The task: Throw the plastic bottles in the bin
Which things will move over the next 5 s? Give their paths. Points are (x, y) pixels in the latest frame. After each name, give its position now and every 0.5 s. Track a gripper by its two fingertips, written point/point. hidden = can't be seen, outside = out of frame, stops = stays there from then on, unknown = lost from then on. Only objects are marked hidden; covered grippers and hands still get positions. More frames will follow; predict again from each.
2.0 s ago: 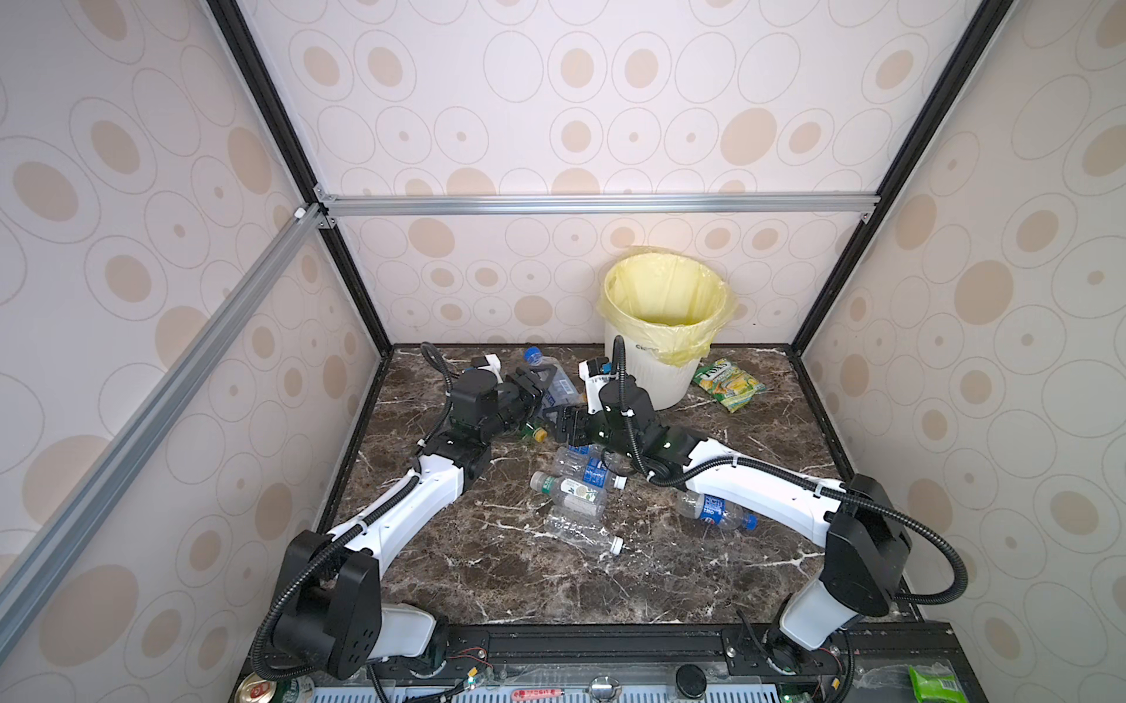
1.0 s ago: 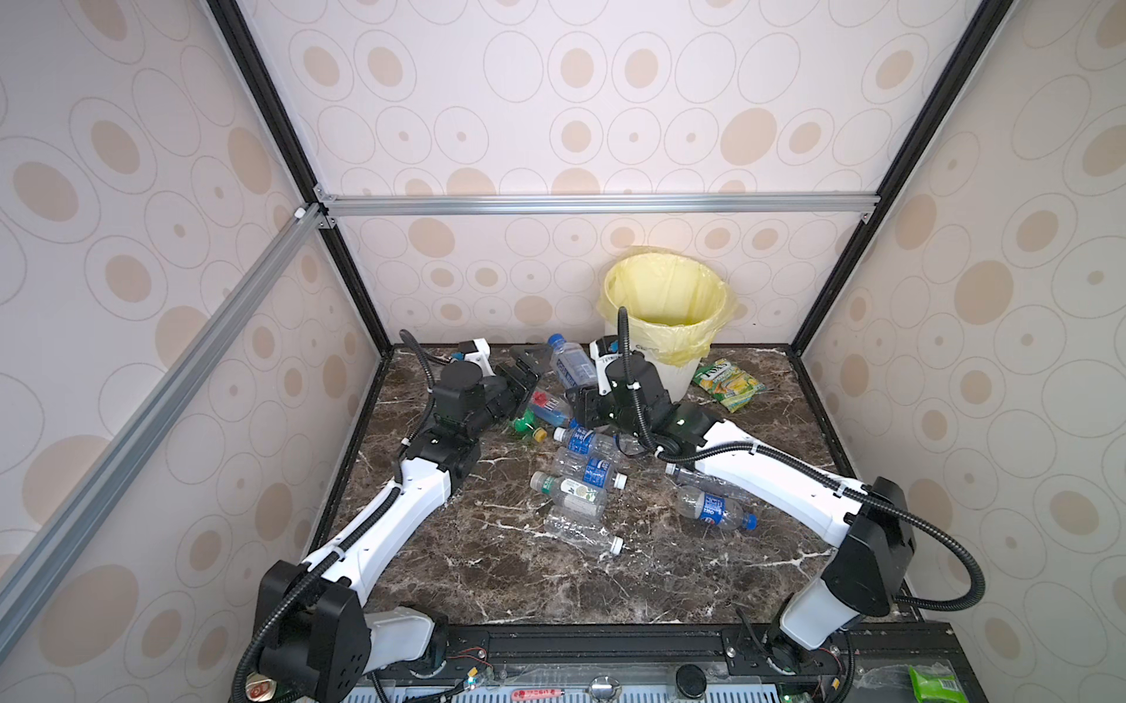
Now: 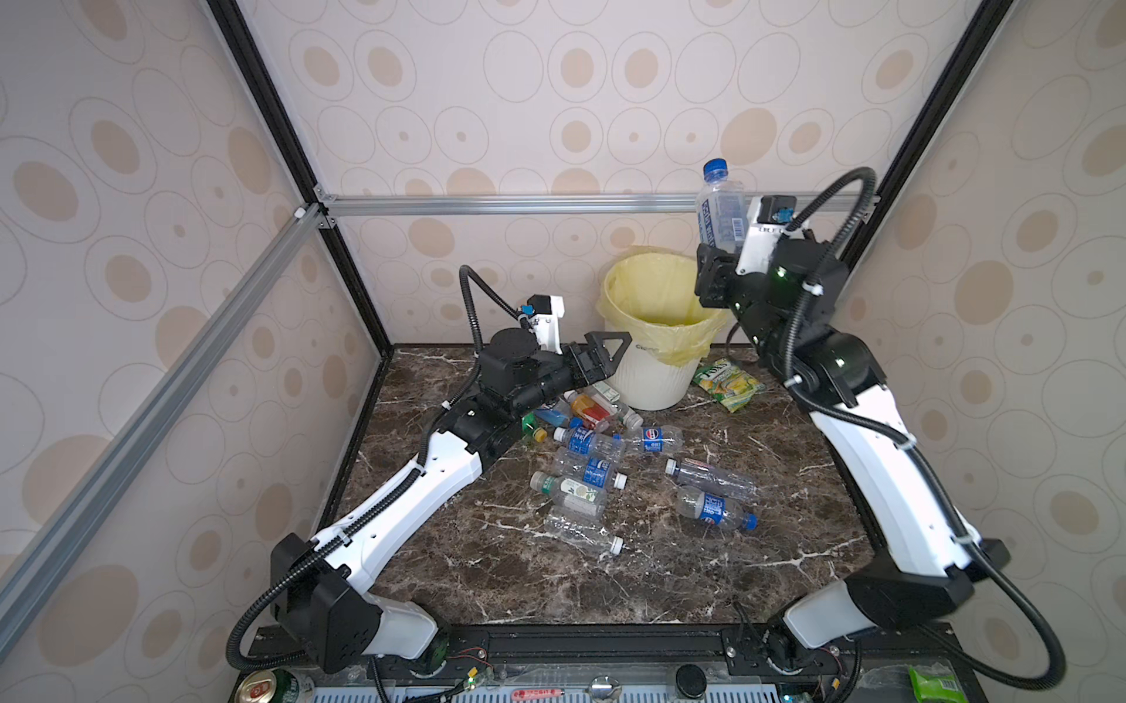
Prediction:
green bottle with yellow cap: (519, 418) (519, 418) (519, 418) (519, 418) (519, 418) (519, 418) (518, 419) (509, 429) (510, 425) (539, 420) (543, 417)
robot's left gripper: (597, 350)/(628, 338) (590, 357)/(624, 345) (582, 364)/(617, 352) (515, 376)/(551, 357) (492, 414)/(521, 390) (498, 418)/(522, 392) (498, 419)/(517, 399) (495, 421)/(508, 408) (498, 415)/(510, 403) (531, 411)/(542, 400) (536, 410)/(546, 399)
robot's right gripper: (699, 250)/(730, 251) (664, 289)/(712, 292) (666, 297)/(715, 301) (633, 345)/(678, 342) (580, 411)/(621, 398) (557, 433)/(595, 416) (551, 439)/(589, 422) (556, 442)/(594, 426) (548, 443)/(587, 430) (539, 443)/(576, 435) (539, 428)/(573, 423)

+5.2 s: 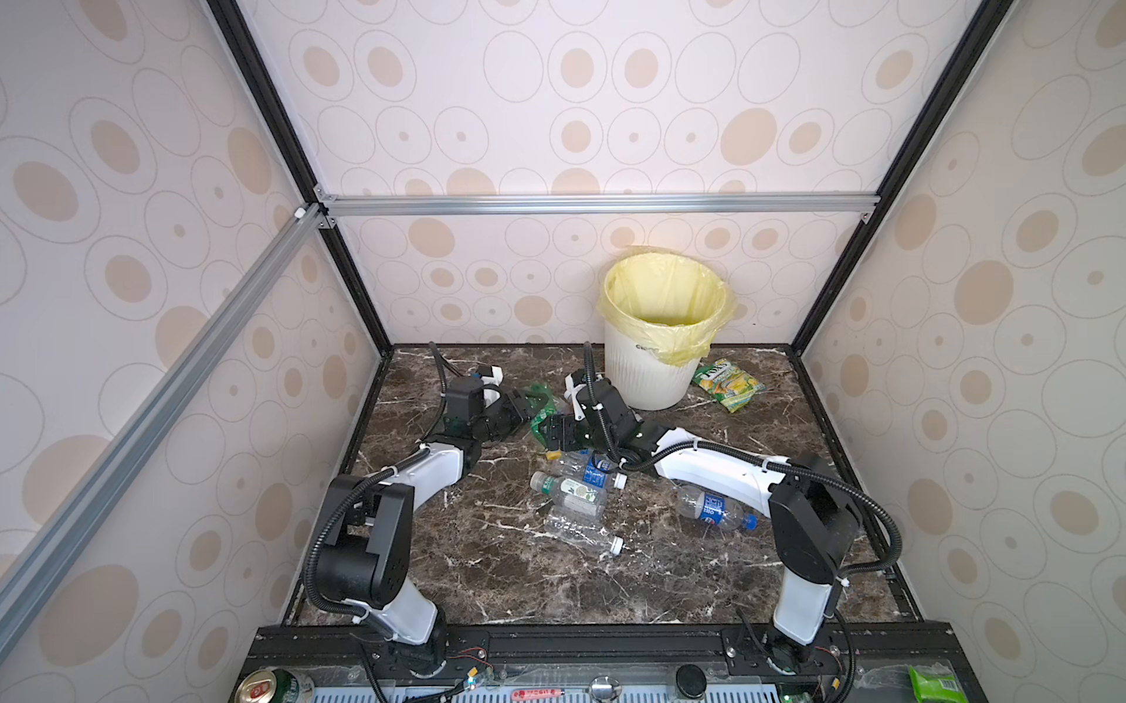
green bottle with yellow cap: (544, 417) (547, 409) (562, 404) (576, 399) (622, 337) (684, 246) (718, 198) (653, 311) hidden hidden hidden
robot's left gripper: (537, 409)/(547, 398) (542, 406)/(551, 396) (540, 408)/(554, 392) (523, 398)/(543, 378) (549, 371)/(576, 364) (596, 334)/(635, 343) (609, 326)/(653, 341) (600, 336)/(645, 350) (599, 341)/(644, 354) (598, 348)/(642, 360) (590, 377)/(633, 387)
robot's right gripper: (540, 426)/(572, 422) (536, 422)/(559, 419) (538, 423)/(559, 420) (558, 427)/(578, 424) (608, 358)/(630, 357) (665, 259)/(694, 257) (705, 221)/(734, 222) (655, 274)/(696, 282) (668, 255)/(712, 265) (671, 279)/(714, 288) (683, 334)/(728, 341)

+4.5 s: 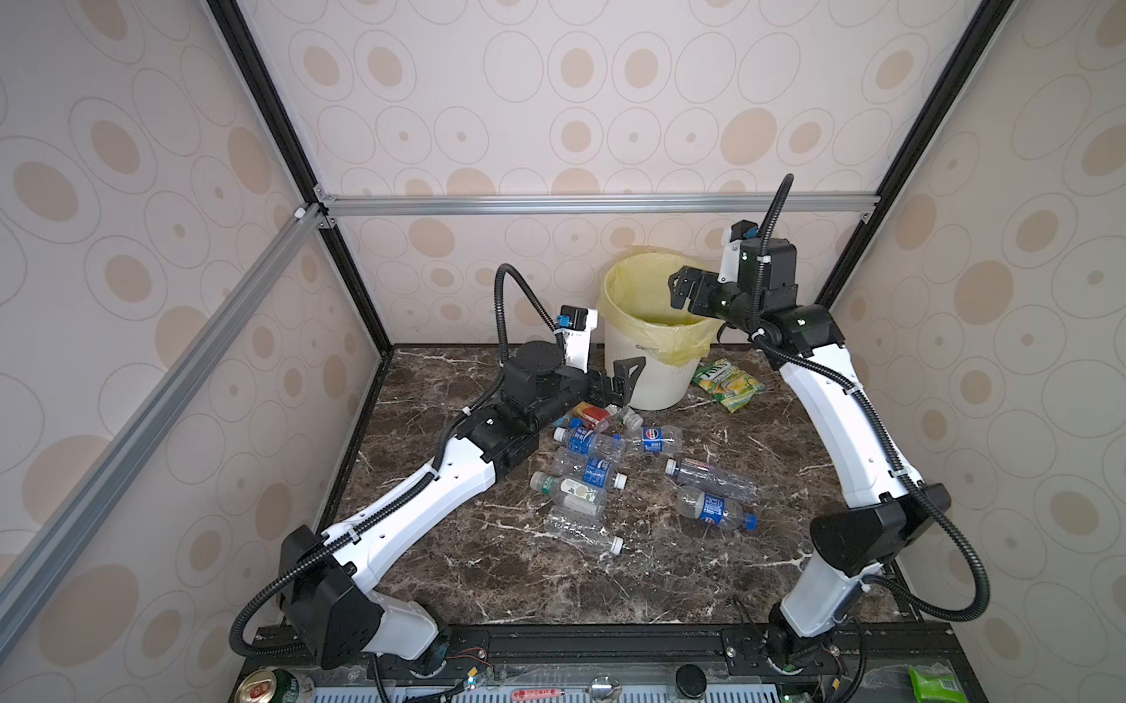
blue-capped bottle with red and blue label: (551, 409) (551, 409) (551, 409) (551, 409) (551, 409) (544, 411) (526, 414) (498, 420) stops
robot's left gripper: (598, 348)/(642, 360) (590, 377)/(633, 387) (529, 393)/(566, 380) (523, 408)/(553, 387) (523, 410)/(548, 386) (525, 408)/(544, 390) (510, 405)/(526, 391) (480, 409)/(493, 395) (479, 416)/(496, 400) (479, 402)/(503, 395) (481, 409)/(501, 407)
robot's right gripper: (671, 279)/(714, 288) (683, 334)/(728, 341) (633, 405)/(677, 400) (599, 432)/(641, 420) (595, 440)/(637, 426) (589, 439)/(630, 425) (587, 440)/(627, 427) (584, 445)/(623, 432) (579, 448)/(617, 438) stops

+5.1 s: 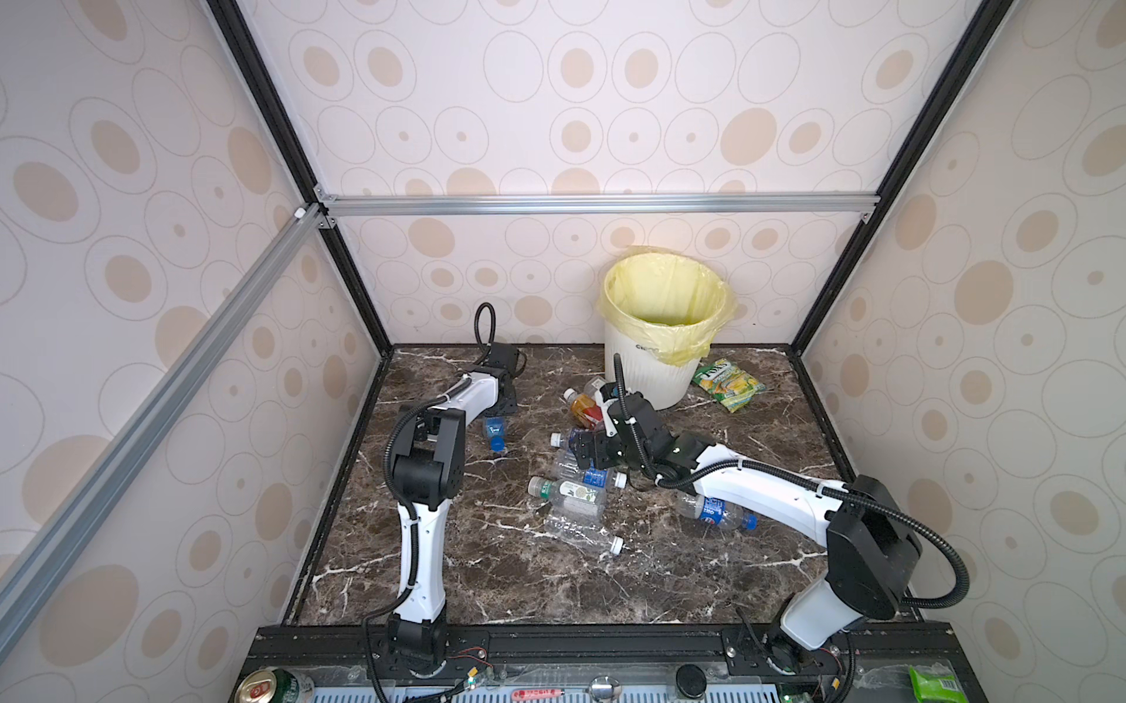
blue-capped bottle with red and blue label: (496, 424) (496, 422) (523, 409) (534, 405) (542, 402) (546, 402) (549, 403) (565, 391) (604, 327) (663, 239) (753, 181)
robot's left gripper: (482, 409)/(501, 407) (484, 410)/(500, 406) (513, 395)/(524, 385) (528, 387)/(536, 377) (536, 384)/(544, 373) (537, 384)/(546, 372) (534, 389)/(546, 371) (527, 388)/(544, 364) (521, 348)/(537, 331) (588, 319)/(617, 319) (602, 310)/(640, 319)
robot's right gripper: (571, 443)/(608, 435) (560, 434)/(597, 427) (548, 420)/(583, 419) (532, 416)/(562, 417) (528, 417)/(550, 419) (531, 420)/(542, 421) (536, 424)/(547, 425) (544, 425)/(556, 425) (580, 359)/(594, 358) (655, 283)/(671, 282) (725, 236)/(743, 238)

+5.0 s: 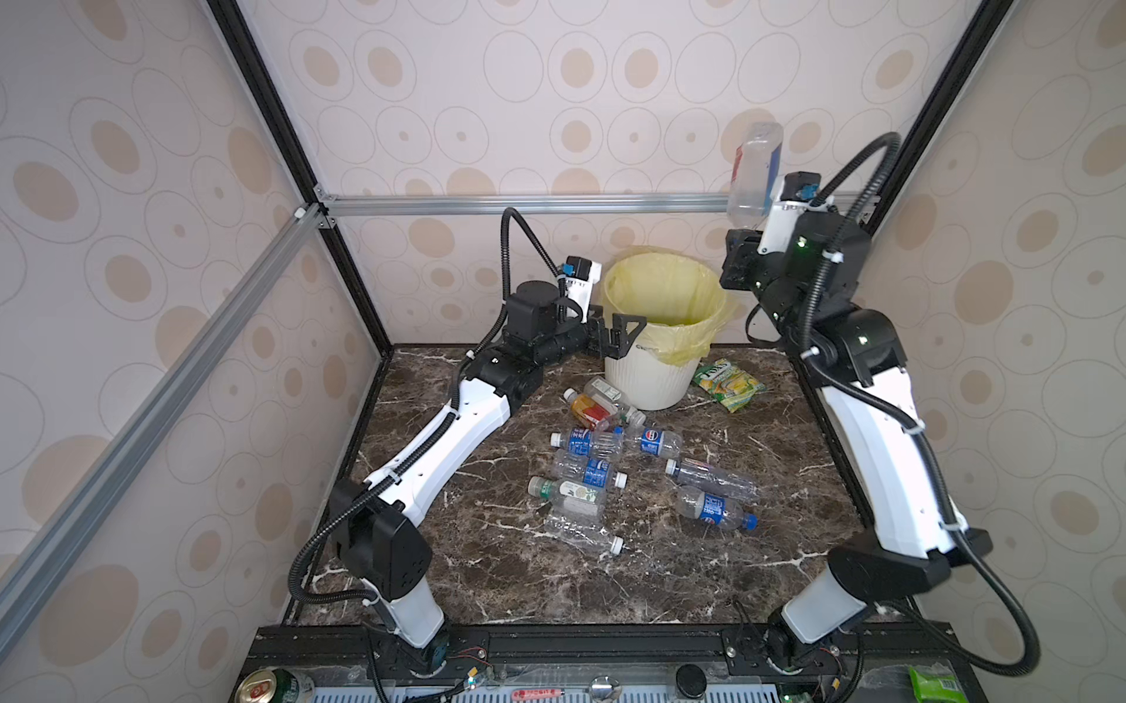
blue-capped bottle with red and blue label: (753, 181) (665, 318) hidden hidden hidden hidden hidden hidden hidden hidden hidden
robot's left gripper: (602, 310)/(640, 319) (586, 325)/(627, 334) (560, 333)/(604, 339) (546, 359)/(589, 358) (524, 430)/(562, 413) (519, 486)/(547, 455) (532, 510)/(561, 479) (541, 527)/(568, 498) (547, 539)/(572, 513) stops
robot's right gripper: (725, 236)/(743, 238) (672, 290)/(716, 295) (678, 287)/(726, 293) (682, 315)/(730, 320) (633, 397)/(678, 386) (607, 424)/(648, 406) stops

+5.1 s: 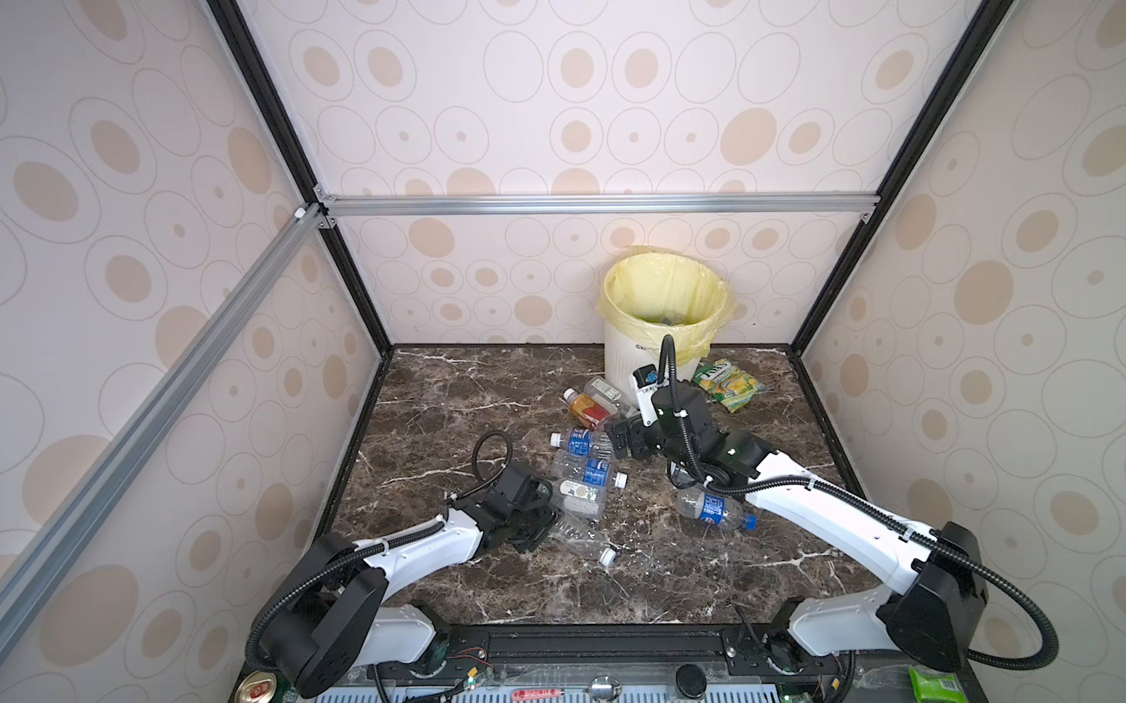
clear unlabeled bottle with white cap: (579, 536) (528, 520) (484, 499) (475, 497) (481, 445) (523, 402) (589, 367) (598, 364) (600, 364) (612, 355) (674, 302)
robot's left gripper: (547, 531)/(560, 514) (497, 519)/(508, 500) (453, 500)/(464, 482) (453, 494)/(464, 476) (453, 445)/(462, 432) (527, 339)/(538, 330) (584, 342)/(594, 333) (597, 341)/(607, 331) (597, 343)/(611, 328) (580, 341)/(602, 317) (583, 318)/(615, 302)
robot's right gripper: (606, 426)/(648, 410) (607, 426)/(648, 410) (608, 425)/(650, 409) (611, 427)/(653, 411) (603, 425)/(645, 410) (585, 396)/(625, 387) (586, 379)/(624, 376) (588, 377)/(614, 376) (593, 376)/(613, 375) (606, 374)/(624, 374) (663, 322)/(683, 324)

